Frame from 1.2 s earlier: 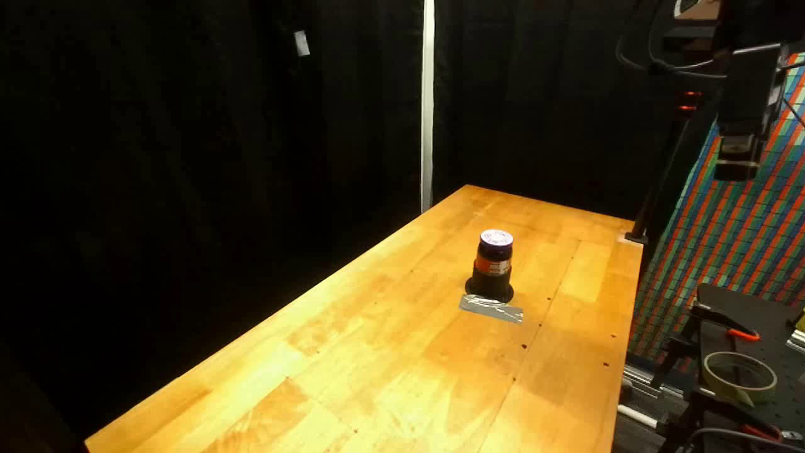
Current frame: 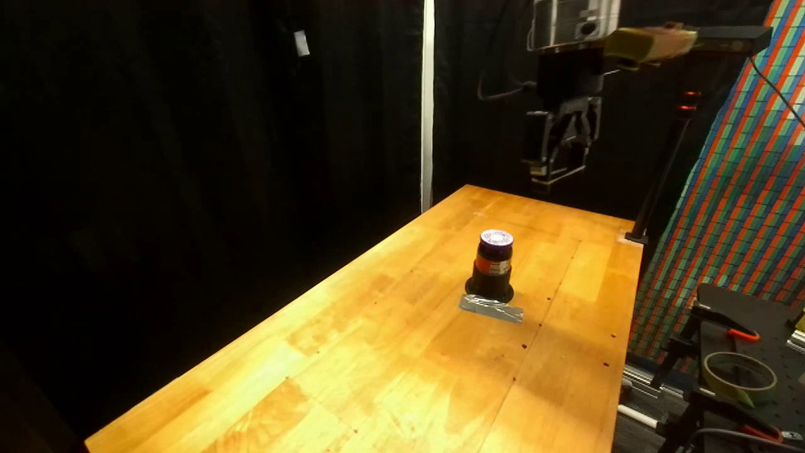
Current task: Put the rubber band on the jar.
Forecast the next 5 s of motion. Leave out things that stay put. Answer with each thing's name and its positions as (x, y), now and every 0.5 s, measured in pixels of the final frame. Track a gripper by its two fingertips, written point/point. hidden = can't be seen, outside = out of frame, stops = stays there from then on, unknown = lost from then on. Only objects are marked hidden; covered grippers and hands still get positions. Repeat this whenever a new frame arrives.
thin rubber band: (558, 175) (484, 200) (467, 216) (471, 225) (476, 231) (484, 232) (489, 232) (493, 235) (498, 239) (492, 243) (495, 246)
gripper: (572, 172)/(541, 189) (501, 199)/(467, 213) (484, 214)/(452, 229) (489, 224)/(456, 240) (494, 228)/(461, 243) (503, 230)/(470, 245) (507, 231)/(474, 245) (518, 230)/(487, 243) (518, 241)/(487, 254) (510, 245)/(478, 257) (510, 244)/(478, 256)

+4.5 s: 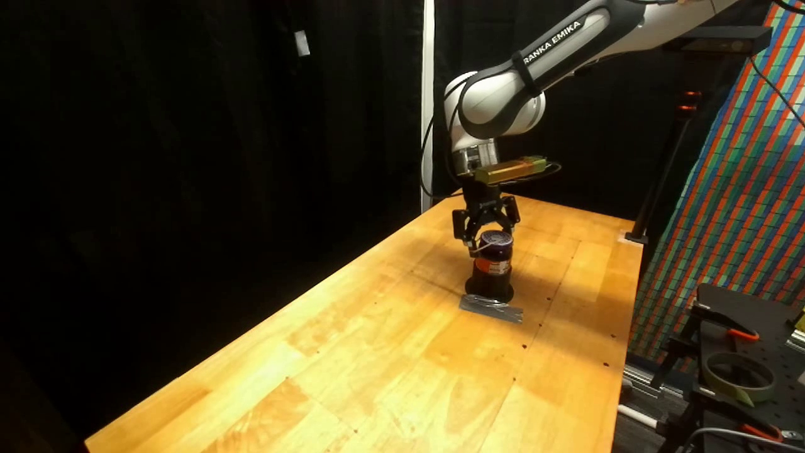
gripper: (509, 245)/(477, 257) (511, 244)/(478, 256) (524, 246)/(491, 257) (517, 263)/(490, 270) (513, 270)/(507, 271) (513, 266)/(509, 267) (512, 257)/(508, 257) (507, 252)/(503, 252) (502, 252)/(499, 253) (494, 242)/(490, 242) (497, 243)/(477, 245)

